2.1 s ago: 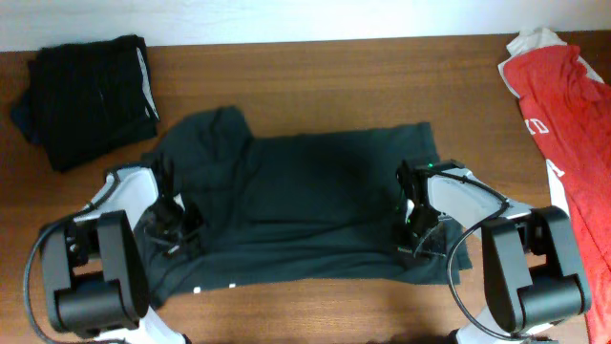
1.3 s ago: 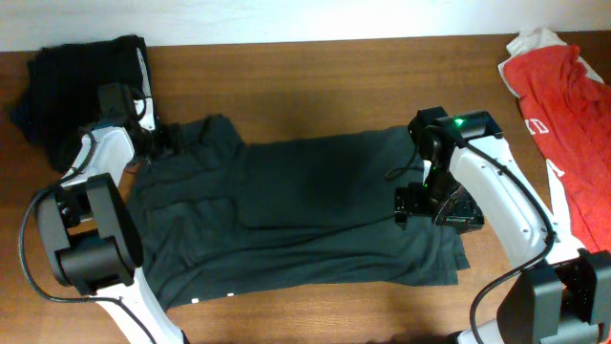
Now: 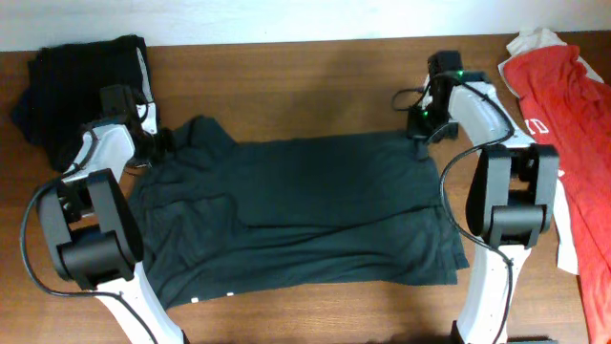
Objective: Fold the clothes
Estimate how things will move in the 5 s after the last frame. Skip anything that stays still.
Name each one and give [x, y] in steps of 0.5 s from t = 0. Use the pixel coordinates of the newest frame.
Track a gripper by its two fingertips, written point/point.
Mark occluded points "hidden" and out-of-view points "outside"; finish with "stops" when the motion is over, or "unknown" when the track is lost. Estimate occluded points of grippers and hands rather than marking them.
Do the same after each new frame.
dark green Nike T-shirt: [294, 210] [299, 234] [301, 254] [296, 258] [296, 258] [301, 254] [276, 255] [269, 256] [269, 256] [290, 236] [334, 211]
robot's left gripper: [167, 152]/[167, 152] [133, 193]/[133, 193] [159, 240]/[159, 240] [146, 262]/[178, 238] [194, 222]/[234, 216] [194, 220]/[234, 214] [178, 216]/[221, 204] [176, 220]/[220, 207] [173, 223]/[217, 209] [169, 225]/[213, 209] [190, 219]/[230, 206]
robot's right gripper: [421, 137]/[421, 137] [456, 152]/[457, 152] [489, 212]/[489, 212] [463, 210]/[507, 234] [440, 234]/[476, 260] [474, 233]/[475, 234] [352, 252]/[353, 252] [344, 245]/[364, 241] [340, 191]/[370, 193] [375, 250]/[377, 250] [430, 197]/[465, 221]

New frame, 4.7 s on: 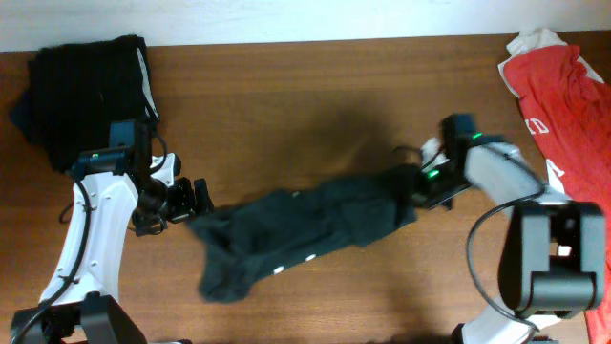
dark green Nike T-shirt: [301, 226] [346, 206] [346, 207] [342, 210] [342, 210] [336, 212] [330, 213] [331, 213] [332, 212] stops
robot's left gripper: [169, 225]/[213, 210] [224, 205]/[261, 200] [277, 213]/[282, 215] [214, 219]/[260, 219] [236, 230]/[268, 219] [222, 219]/[222, 219] [328, 201]/[328, 201] [350, 206]/[379, 217] [326, 193]/[360, 198] [377, 187]/[379, 187] [308, 172]/[355, 177]
robot's right gripper: [404, 201]/[404, 201] [431, 205]/[467, 227] [453, 194]/[499, 215] [454, 199]/[500, 220] [453, 199]/[500, 220] [452, 201]/[498, 221] [451, 204]/[498, 225] [451, 205]/[498, 226] [451, 203]/[498, 223] [451, 203]/[498, 223] [453, 197]/[500, 215]

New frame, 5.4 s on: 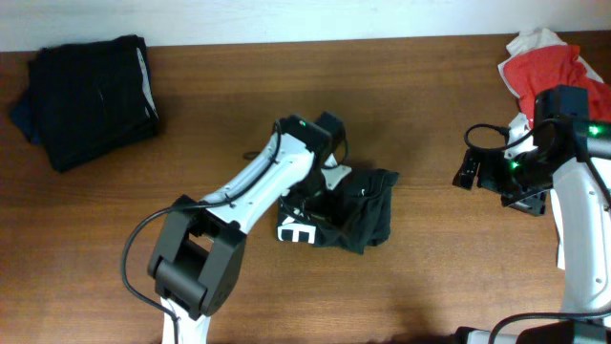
dark green Nike T-shirt: [338, 209] [340, 214] [345, 219] [345, 219] [347, 221] [347, 221] [348, 220] [349, 220] [266, 166] [183, 113] [108, 83]
robot's left gripper: [309, 222]/[349, 235] [362, 251]/[362, 251] [338, 213]/[375, 231] [374, 243]/[378, 245] [355, 238]/[388, 255] [386, 204]/[386, 204] [355, 169]/[397, 186] [271, 218]/[304, 217] [287, 192]/[288, 192] [154, 91]/[155, 91] [59, 98]/[61, 97]

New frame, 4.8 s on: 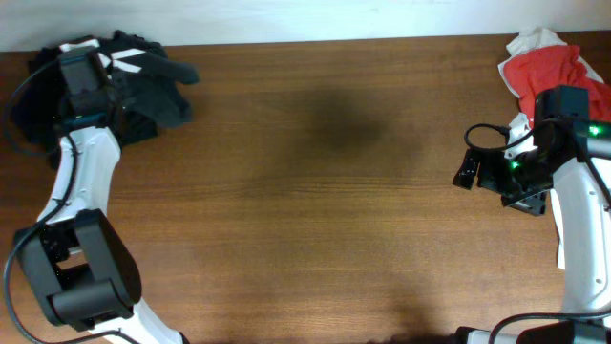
dark green Nike T-shirt: [134, 81] [107, 86] [110, 90] [110, 94] [105, 98] stops
robot's left gripper: [102, 79]/[103, 79] [24, 123]/[59, 99] [122, 114]/[123, 114] [94, 130]/[101, 126] [85, 130]/[120, 105] [188, 198]/[233, 185] [205, 190]/[251, 202] [155, 201]/[213, 210] [162, 216]/[214, 220] stops
robot's right gripper: [455, 182]/[502, 200] [455, 182]/[502, 200] [455, 182]/[502, 200] [455, 182]/[502, 200] [455, 182]/[502, 200] [455, 182]/[502, 200] [455, 181]/[502, 200] [456, 181]/[502, 200] [455, 181]/[502, 200] [456, 181]/[502, 200] [471, 204]/[526, 210]

